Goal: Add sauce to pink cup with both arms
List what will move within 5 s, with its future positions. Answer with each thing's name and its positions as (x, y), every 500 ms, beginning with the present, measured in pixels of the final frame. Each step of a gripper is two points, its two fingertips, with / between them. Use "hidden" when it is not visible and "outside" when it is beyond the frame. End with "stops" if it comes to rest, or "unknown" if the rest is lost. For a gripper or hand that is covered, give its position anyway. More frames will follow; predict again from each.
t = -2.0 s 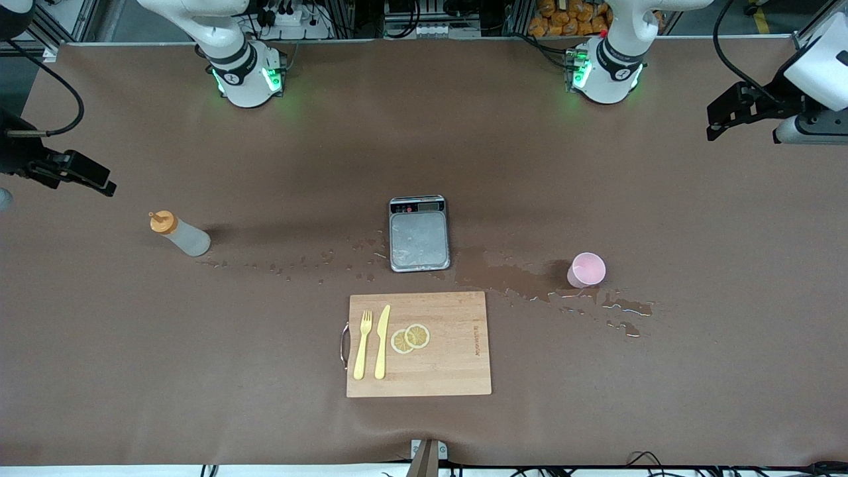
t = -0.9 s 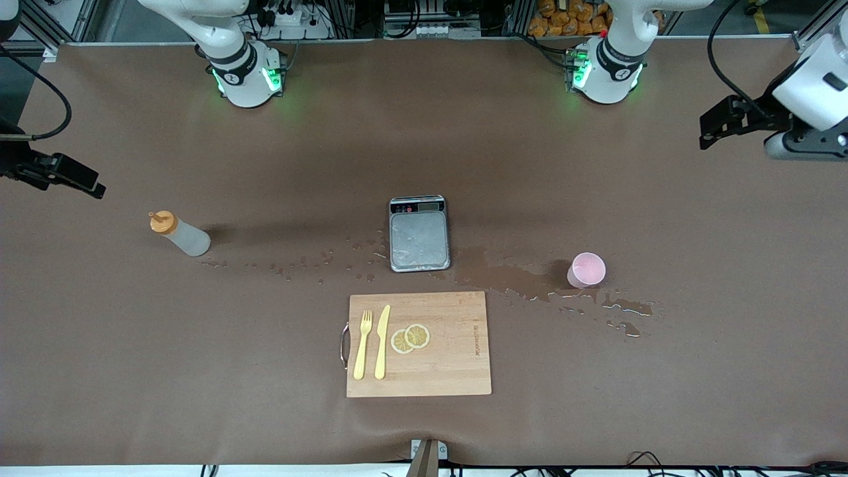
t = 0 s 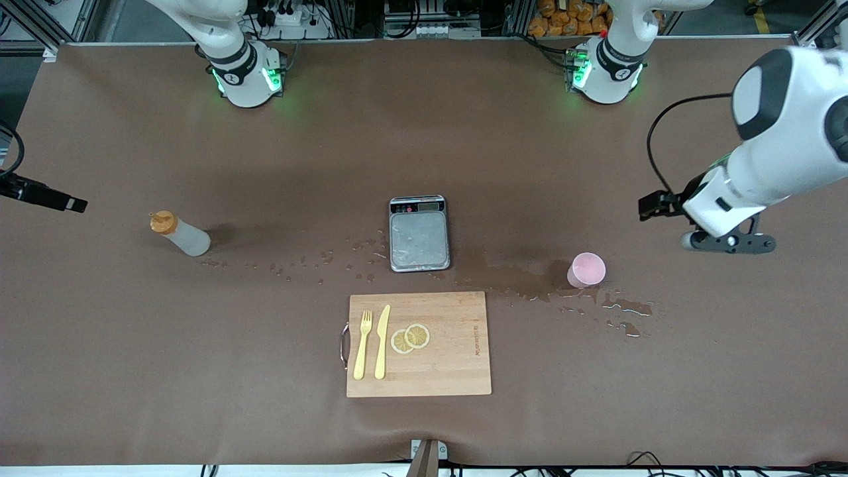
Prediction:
pink cup: (586, 270) (586, 270) (586, 270) (586, 270) (586, 271) (581, 269) (538, 251) (467, 230) (414, 225) stops
robot's left gripper: (643, 217)/(689, 220) (598, 250)/(637, 253) (591, 268)/(629, 270) (587, 269)/(623, 270) (590, 273)/(602, 273) (599, 277)/(600, 277) (554, 255)/(556, 255) (462, 217)/(464, 217) (420, 222)/(421, 222) (422, 229)/(423, 228) (426, 231)/(427, 231)
robot's right gripper: (48, 193)/(84, 207) (46, 189)/(77, 209) (40, 192)/(66, 216) (49, 191)/(69, 217) (74, 194)/(82, 224) (93, 194)/(95, 229) (113, 196)/(114, 231) (132, 204)/(130, 237) (139, 205)/(137, 237) (159, 209)/(160, 241) (169, 211)/(170, 242)

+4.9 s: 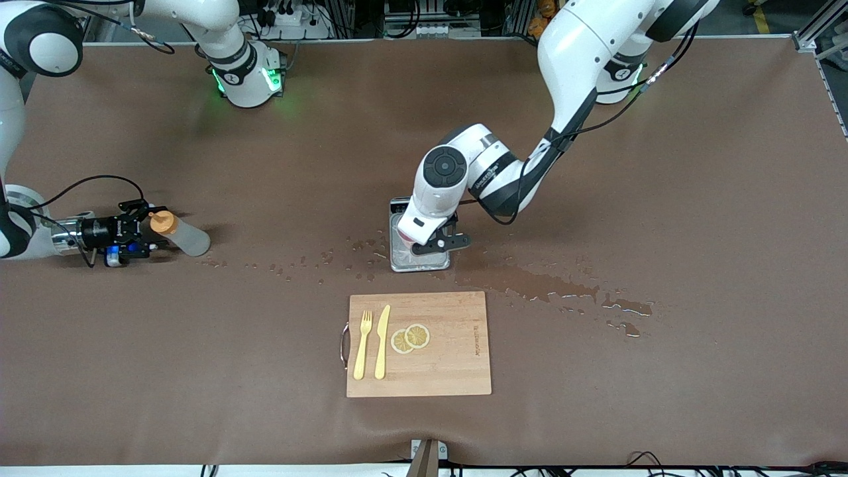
sauce bottle with orange cap: (182, 235) (182, 235) (182, 235) (182, 234) (178, 236) (173, 240) (178, 243) (183, 246) (204, 247) (237, 249) (279, 247)
robot's left gripper: (425, 230)/(426, 230) (419, 232)/(433, 230) (411, 231)/(448, 225) (470, 245)/(511, 235) (598, 249)/(646, 244) (649, 216)/(702, 215) (714, 158)/(772, 156) (717, 156)/(773, 151) (711, 158)/(766, 154) (703, 157)/(757, 153) (703, 157)/(758, 153)
robot's right gripper: (166, 210)/(167, 241) (177, 215)/(178, 246) (182, 219)/(183, 248) (190, 224)/(190, 242) (186, 228)/(187, 243) (178, 232)/(180, 248) (178, 237)/(182, 254) (189, 235)/(194, 254) (213, 233)/(218, 253) (244, 234)/(247, 254) (277, 232)/(278, 250)

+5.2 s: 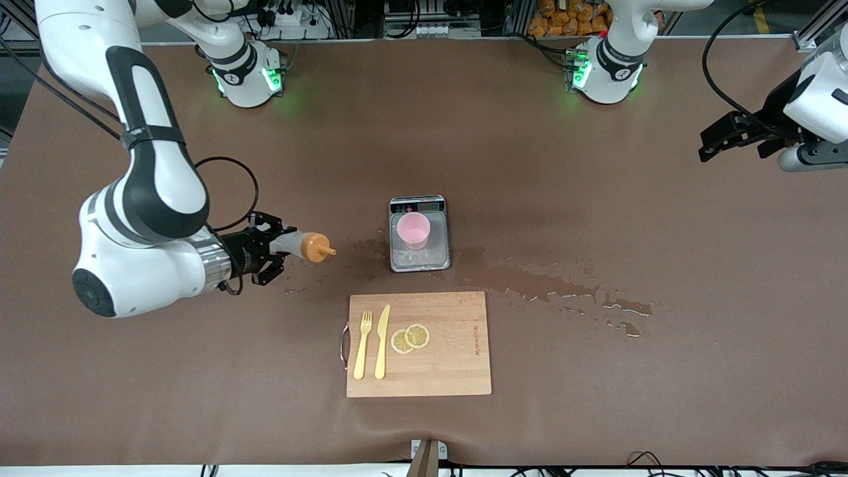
sauce bottle with orange cap: (298, 245) (325, 243) (344, 238) (351, 234) (355, 230) (360, 226) (350, 228) (337, 231) (308, 233) (273, 235) (214, 233)
robot's right gripper: (294, 229)/(294, 247) (313, 228)/(312, 245) (332, 222)/(329, 239) (341, 214)/(338, 230) (341, 210)/(339, 226) (337, 213)/(335, 229) (337, 213)/(335, 229) (327, 218)/(325, 234) (301, 221)/(302, 238) (264, 223)/(268, 240) (212, 223)/(219, 240)

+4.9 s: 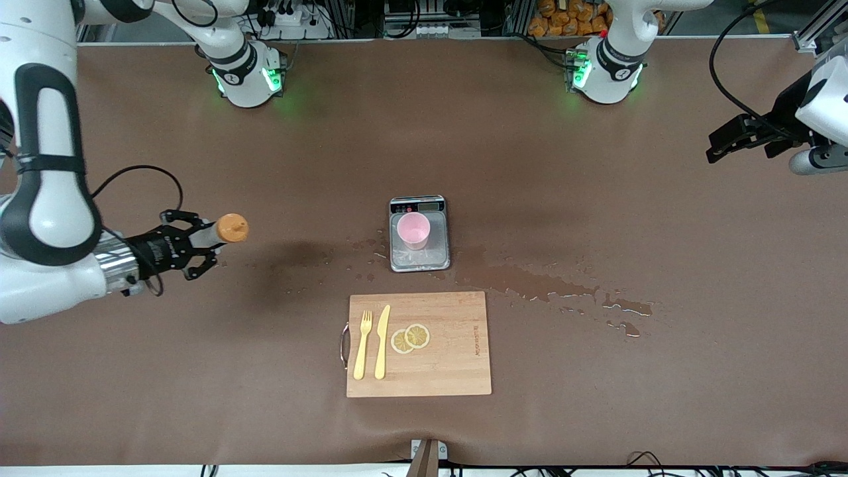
sauce bottle with orange cap: (220, 233) (180, 233) stops
robot's left gripper: (711, 158)/(765, 153) (712, 158)/(765, 153) (712, 158)/(765, 153) (712, 158)/(765, 153) (712, 158)/(766, 153) (713, 156)/(768, 152) (718, 152)/(774, 148) (724, 151)/(781, 147) stops
robot's right gripper: (219, 223)/(226, 240) (180, 224)/(187, 240) (172, 227)/(177, 242) (179, 226)/(182, 240) (182, 226)/(184, 239) (183, 224)/(186, 241) (170, 222)/(175, 253) (141, 231)/(150, 263) (124, 231)/(141, 262) (118, 225)/(142, 255) (129, 207)/(165, 233)

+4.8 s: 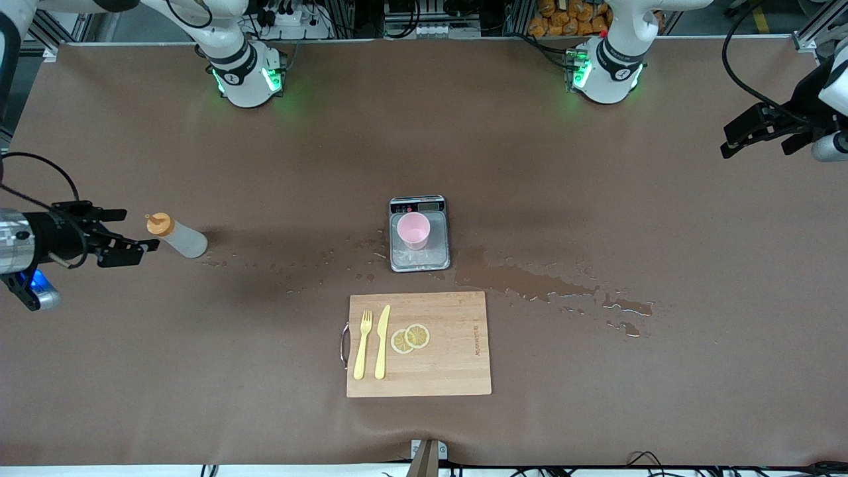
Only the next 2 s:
robot's right gripper: (127, 216)/(157, 243) (113, 188)/(156, 207) (98, 167)/(141, 180) (86, 154)/(132, 167) (83, 164)/(130, 178)

